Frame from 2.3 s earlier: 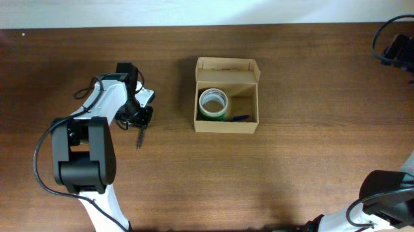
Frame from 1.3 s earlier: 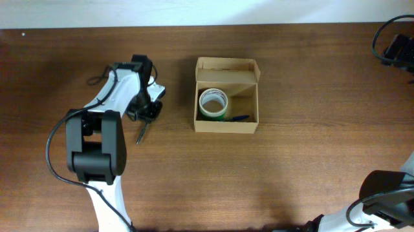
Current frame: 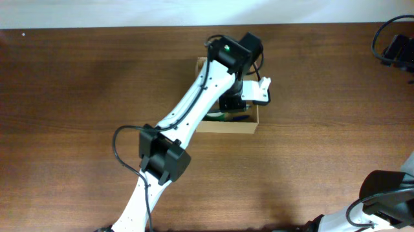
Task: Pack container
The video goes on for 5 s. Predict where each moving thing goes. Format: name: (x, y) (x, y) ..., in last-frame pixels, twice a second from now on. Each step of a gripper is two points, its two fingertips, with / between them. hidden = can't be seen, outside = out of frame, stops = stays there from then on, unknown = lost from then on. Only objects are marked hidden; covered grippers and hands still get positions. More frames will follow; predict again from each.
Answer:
black pen: (231, 110) (230, 115) (229, 120) (228, 122) (228, 122) (228, 122) (228, 122) (228, 122) (228, 122) (228, 122) hidden
cardboard box with hinged lid: (226, 97) (226, 98) (226, 99) (226, 99) (226, 99) (226, 99) (226, 98) (228, 92) (228, 93) (227, 101) (226, 109)
robot's left gripper: (235, 110)/(235, 111) (229, 123)/(229, 124) (228, 112)/(231, 124) (187, 48)/(202, 66) (112, 59)/(114, 59) (163, 68)/(163, 68) (189, 79)/(189, 79) (200, 53)/(200, 53) (202, 42)/(202, 42) (197, 48)/(197, 48) (182, 73)/(182, 73)
robot's right gripper: (384, 53)/outside (384, 53)/outside (384, 53)/outside (384, 53)/outside (377, 43)/(378, 43) (300, 76)/(300, 76) (255, 80)/(255, 80) (250, 74)/(250, 75) (257, 59)/(257, 59) (246, 65)/(246, 65) (257, 65)/(257, 65)

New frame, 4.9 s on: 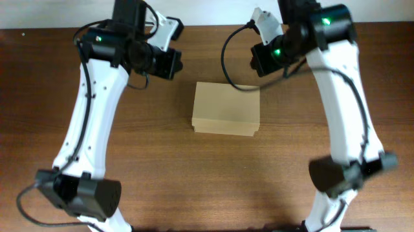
robot's left gripper: (182, 67)/(182, 67) (186, 89)/(186, 89) (208, 112)/(208, 112) (206, 117)/(206, 117) (189, 79)/(196, 83) (64, 47)/(100, 52) (76, 141)/(117, 140) stops
robot's right gripper: (252, 67)/(252, 67) (256, 93)/(256, 93) (250, 122)/(250, 122) (249, 127)/(250, 127) (258, 88)/(258, 88) (314, 75)/(314, 75) (356, 187)/(368, 185) (347, 188)/(398, 185) (347, 187)/(399, 185) (340, 160)/(389, 164) (292, 153)/(325, 151)

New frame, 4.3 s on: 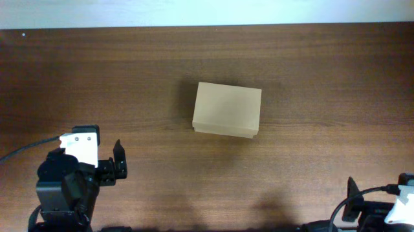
robot's left gripper: (75, 144)/(119, 142) (75, 144)/(119, 143) (75, 144)/(119, 143) (75, 144)/(119, 143) (75, 144)/(119, 143) (71, 136)/(116, 133) (77, 136)/(118, 130) (92, 146)/(128, 141) stops
robot's right gripper: (350, 178)/(403, 182) (302, 150)/(339, 148) (289, 156)/(321, 153) (286, 160)/(316, 158) stops

